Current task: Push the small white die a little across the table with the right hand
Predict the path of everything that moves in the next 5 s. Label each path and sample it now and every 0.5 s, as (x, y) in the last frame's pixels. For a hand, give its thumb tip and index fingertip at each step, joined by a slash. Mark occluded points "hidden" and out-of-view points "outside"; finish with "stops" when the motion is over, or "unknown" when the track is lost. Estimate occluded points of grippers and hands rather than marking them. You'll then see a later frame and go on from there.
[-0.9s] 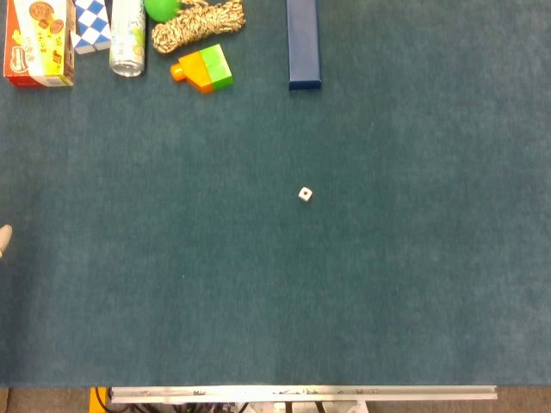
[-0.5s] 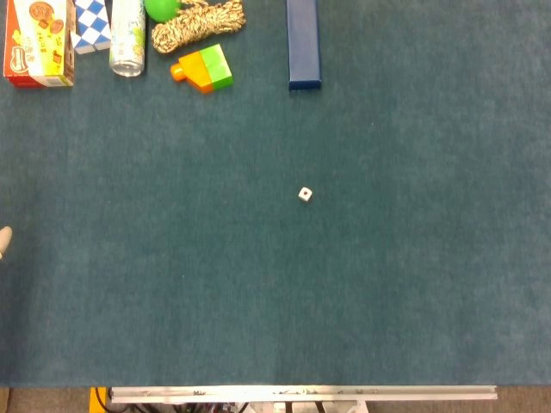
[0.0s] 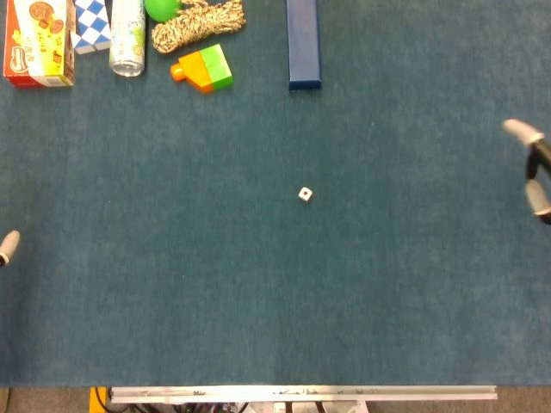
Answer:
small white die: (306, 194) (306, 194) (306, 194) (306, 194) (306, 194) (306, 194) (317, 201) (319, 208) (321, 213) (323, 217) (324, 219)
left robot hand: (15, 233)/(0, 162) (24, 239)/(6, 165) (21, 240)/(2, 167) (16, 241)/(0, 168) (13, 242)/(0, 169) (8, 242)/(0, 169) stops
right robot hand: (530, 183)/(506, 124) (431, 182)/(385, 149) (372, 185)/(330, 162) (334, 188)/(307, 180) (320, 192)/(295, 183) (319, 197)/(295, 190) (336, 202)/(313, 195) (339, 202)/(313, 193) (342, 211)/(317, 203) (353, 212)/(326, 203) (418, 186)/(386, 163)

